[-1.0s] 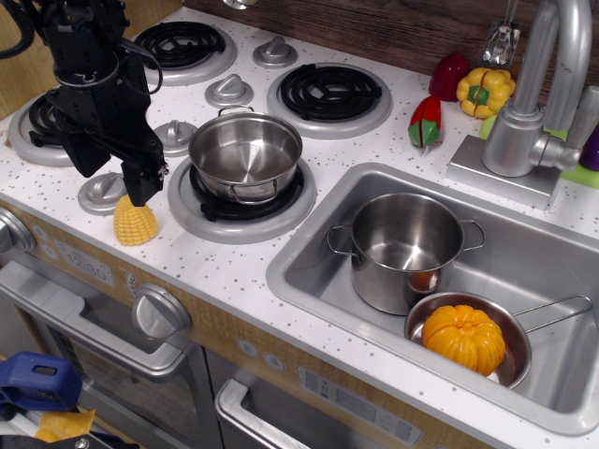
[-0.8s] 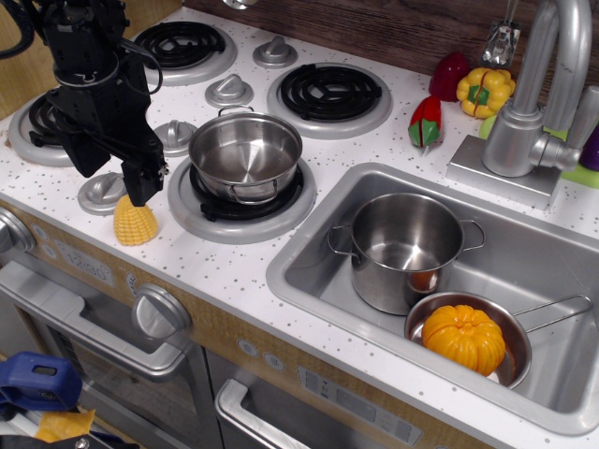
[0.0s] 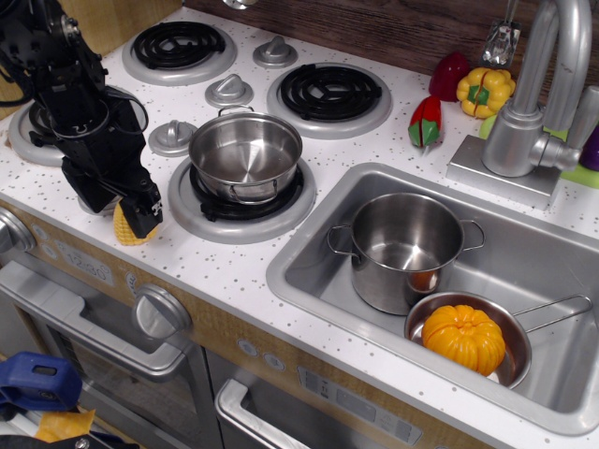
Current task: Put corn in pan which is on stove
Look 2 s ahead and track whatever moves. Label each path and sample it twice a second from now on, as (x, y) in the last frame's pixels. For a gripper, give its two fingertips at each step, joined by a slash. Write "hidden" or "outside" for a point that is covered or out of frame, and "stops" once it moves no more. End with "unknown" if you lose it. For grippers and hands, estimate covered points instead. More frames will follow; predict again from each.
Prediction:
yellow toy corn: (135, 221) (129, 209) (148, 158) (191, 132) (221, 147)
black robot gripper: (95, 210)/(143, 237) (99, 211)/(139, 233) (120, 162)/(157, 184) (166, 134)/(202, 159) (198, 149)/(229, 172)

